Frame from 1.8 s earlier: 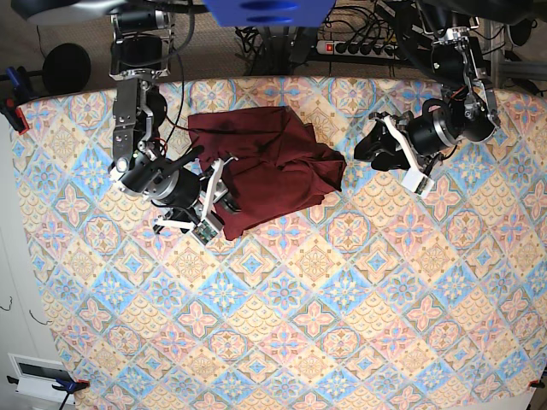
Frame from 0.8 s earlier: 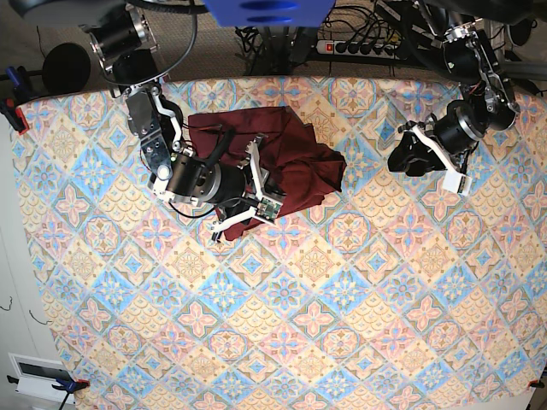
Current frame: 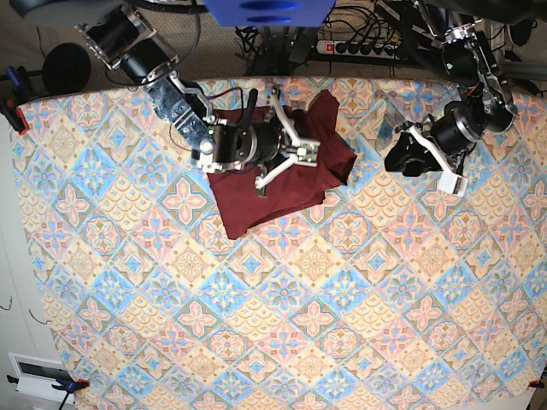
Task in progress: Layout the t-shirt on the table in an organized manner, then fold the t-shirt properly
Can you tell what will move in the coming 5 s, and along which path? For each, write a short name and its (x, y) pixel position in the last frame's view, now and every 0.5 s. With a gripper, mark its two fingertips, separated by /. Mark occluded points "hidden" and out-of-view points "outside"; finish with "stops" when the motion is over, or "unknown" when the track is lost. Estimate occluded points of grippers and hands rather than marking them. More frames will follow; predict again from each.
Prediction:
dark red t-shirt: (272, 162) (272, 162) (271, 163) (256, 172) (248, 177) (247, 175) (242, 176) (229, 182) (233, 184) (233, 184) (232, 190)
robot's left gripper: (401, 164)/(386, 159) (334, 125)/(334, 125) (331, 149)/(331, 149) (324, 188)/(324, 188) (315, 151)/(315, 151) (287, 137)/(287, 136) (292, 178)/(292, 178) (264, 231)/(264, 231) (286, 214)/(286, 214) (284, 159)/(284, 159) (256, 164)/(255, 164)
robot's right gripper: (295, 140)/(295, 143) (253, 212)/(251, 215) (257, 197)/(256, 200) (204, 213)/(202, 216) (178, 236)/(175, 238) (207, 225)/(205, 227) (172, 203)/(171, 206) (139, 198)/(137, 200) (152, 191)/(150, 193) (159, 221)/(157, 223) (179, 193)/(177, 195)

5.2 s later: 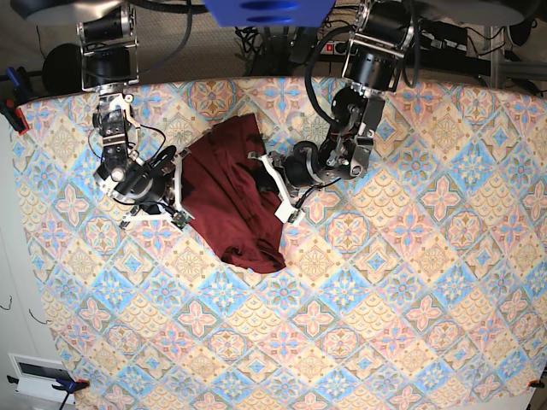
dark red t-shirt: (231, 195) (209, 220) (208, 220) (208, 221) (183, 230) (156, 237) (150, 237) (148, 233) stops
robot's left gripper: (248, 178)/(247, 178) (238, 216)/(238, 216) (333, 204)/(333, 204) (351, 197)/(350, 197) (349, 197)/(349, 197) (348, 192)/(348, 192) (345, 196)/(345, 196) (345, 189)/(345, 189) (345, 190)/(345, 190) (346, 194)/(346, 193) (346, 187)/(346, 187)
robot's right gripper: (171, 194)/(169, 196) (175, 167)/(173, 169) (227, 195)/(226, 197) (245, 176)/(244, 178) (209, 192)/(209, 192) (156, 209)/(156, 210) (140, 212)/(139, 212) (119, 188)/(118, 188) (157, 182)/(156, 182) (168, 203)/(168, 203) (141, 213)/(140, 214)

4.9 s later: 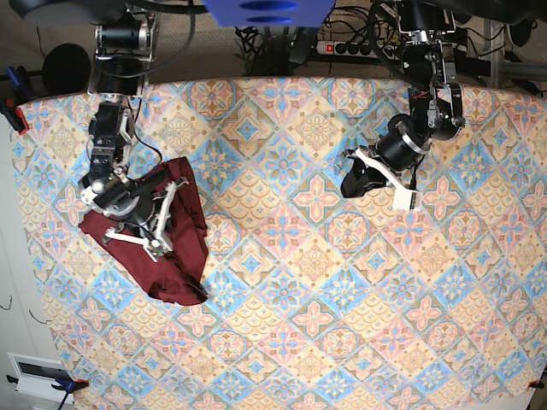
dark red t-shirt: (150, 231) (150, 231) (150, 231) (151, 239) (153, 243) stops
robot's left gripper: (344, 188)/(344, 188) (346, 189)/(345, 189) (345, 188)/(345, 188) (345, 185)/(345, 184) (356, 171)/(356, 171) (360, 149)/(359, 149) (395, 103)/(395, 102) (411, 43)/(411, 43) (388, 10)/(388, 10) (352, 2)/(352, 2) (343, 23)/(343, 23)
robot's right gripper: (163, 221)/(163, 221) (136, 158)/(136, 158) (154, 147)/(154, 147) (169, 188)/(169, 188) (180, 220)/(180, 220) (154, 182)/(153, 182) (102, 100)/(101, 100) (85, 43)/(85, 43) outside (156, 10)/(156, 10) (170, 26)/(170, 26)

